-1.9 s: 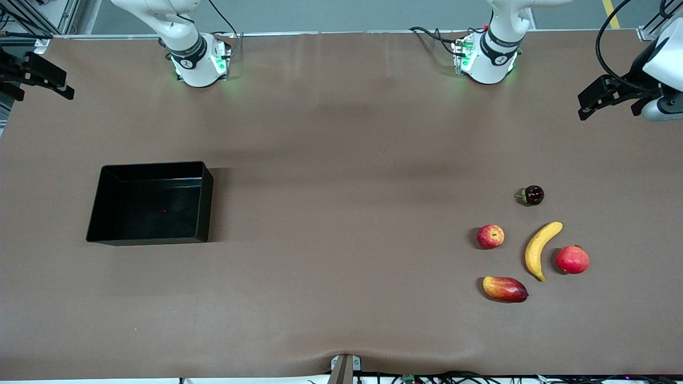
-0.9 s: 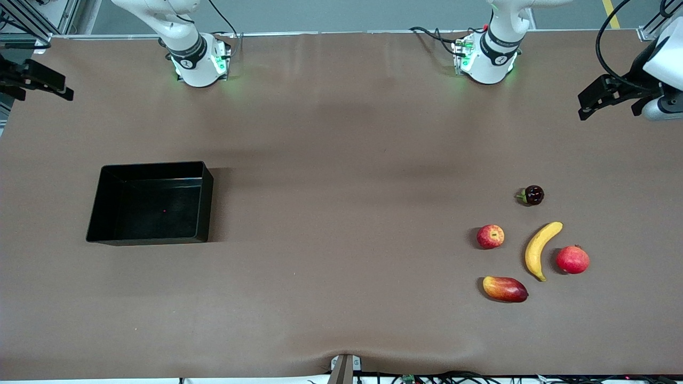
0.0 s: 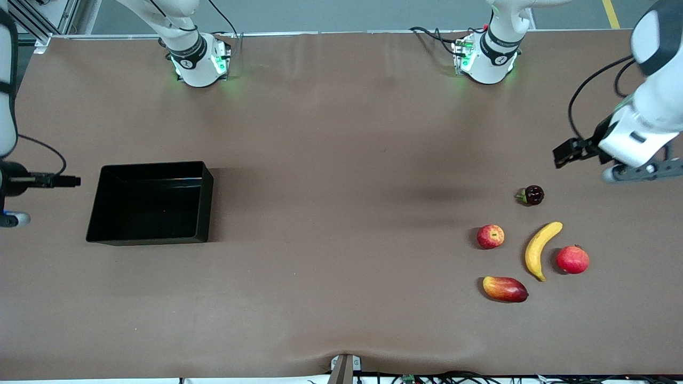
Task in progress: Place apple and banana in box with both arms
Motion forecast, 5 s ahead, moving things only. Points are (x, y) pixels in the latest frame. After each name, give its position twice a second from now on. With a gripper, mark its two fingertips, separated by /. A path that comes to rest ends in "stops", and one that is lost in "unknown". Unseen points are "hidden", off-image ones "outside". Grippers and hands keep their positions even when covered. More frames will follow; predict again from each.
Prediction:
black box: (150, 203) (150, 203) (150, 203) (167, 203) (214, 202) (260, 202) (307, 195) (356, 181) (364, 178) stops
red-yellow apple: (490, 237) (490, 237) (490, 237) (490, 237) (490, 238) (490, 239) (488, 230) (485, 208) (438, 177) (396, 164) hidden
robot's left gripper: (558, 165)/(599, 160) (531, 192)/(567, 189) (506, 217)/(537, 210) (491, 233)/(519, 226) (481, 239)/(509, 232) (475, 242)/(500, 235) (484, 242)/(505, 237) (481, 216)/(505, 211) (422, 177)/(445, 170) (384, 165)/(404, 157) (380, 169)/(399, 162)
robot's right gripper: (42, 178)/(77, 180) (53, 197)/(84, 197) (79, 206)/(101, 205) (102, 204)/(103, 204) (112, 198)/(113, 198) (173, 197)/(175, 197) (271, 191)/(273, 191) (310, 179)/(313, 179) (270, 187)/(292, 188) (145, 181)/(176, 191) (64, 158)/(102, 168)

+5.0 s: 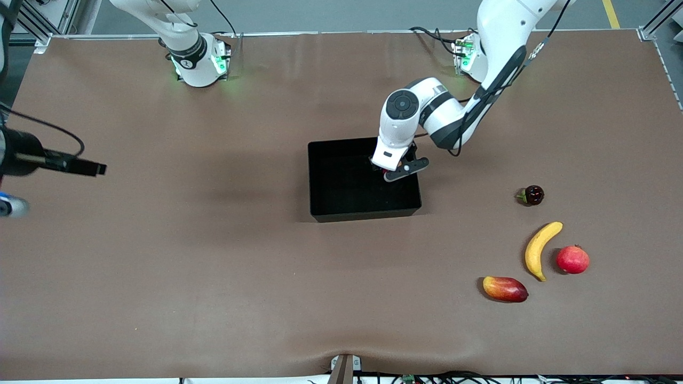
yellow banana: (539, 250) (539, 250) (539, 250) (539, 250) (539, 250) (539, 250) (539, 250) (539, 250) (536, 249) (519, 239) (466, 206)
robot's left gripper: (380, 169)/(399, 162) (376, 176)/(398, 167) (380, 182)/(408, 169) (450, 206)/(484, 196) (505, 224)/(539, 220) (521, 237)/(553, 238) (519, 240)/(550, 247) (522, 245)/(550, 255) (524, 249)/(536, 254) (514, 238)/(527, 243) (475, 221)/(489, 221)
robot's right gripper: (68, 159)/(105, 170) (30, 118)/(75, 124) (27, 96)/(72, 100) (34, 99)/(80, 101) (30, 98)/(76, 101) (29, 98)/(75, 101) (28, 98)/(74, 102) stops

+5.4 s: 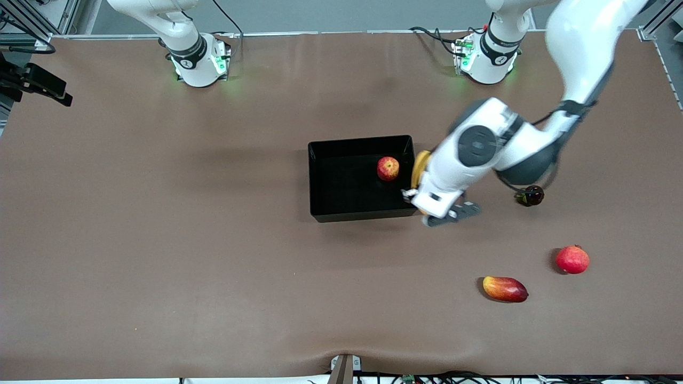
yellow banana: (423, 179) (378, 173) (349, 177) (347, 181) stops
robot's left gripper: (414, 200)/(427, 196) (360, 188)/(371, 183) (338, 189)/(348, 184) (335, 193)/(345, 188) (332, 196)/(349, 191) (345, 208)/(375, 200) (419, 206)/(456, 199) (487, 199)/(527, 188) (527, 180)/(571, 173) (571, 154)/(619, 152) (587, 130)/(637, 130)
robot's right gripper: (23, 98)/(69, 102) (21, 97)/(67, 102) (20, 97)/(66, 102) (20, 97)/(66, 102) (20, 97)/(66, 102) (20, 97)/(66, 102) (14, 97)/(60, 103) (11, 97)/(56, 103) (12, 98)/(58, 104) (13, 99)/(59, 105) (26, 117)/(69, 123)

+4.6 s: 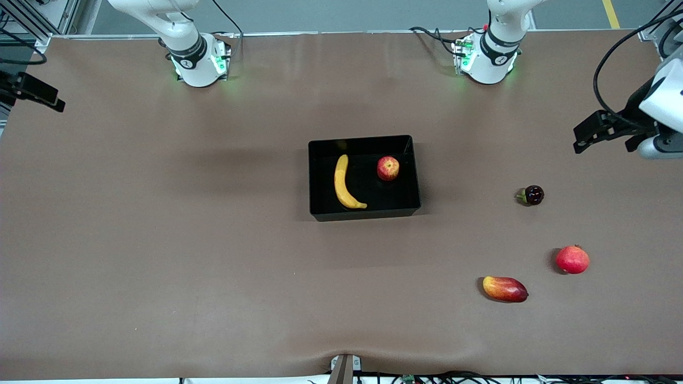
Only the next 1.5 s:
robot's left gripper: (577, 150)/(625, 148) (586, 124)/(636, 124) (581, 103)/(629, 102) (574, 99)/(621, 98)
robot's right gripper: (16, 102)/(61, 108) (24, 117)/(68, 123) (7, 114)/(52, 122) (13, 110)/(58, 116)

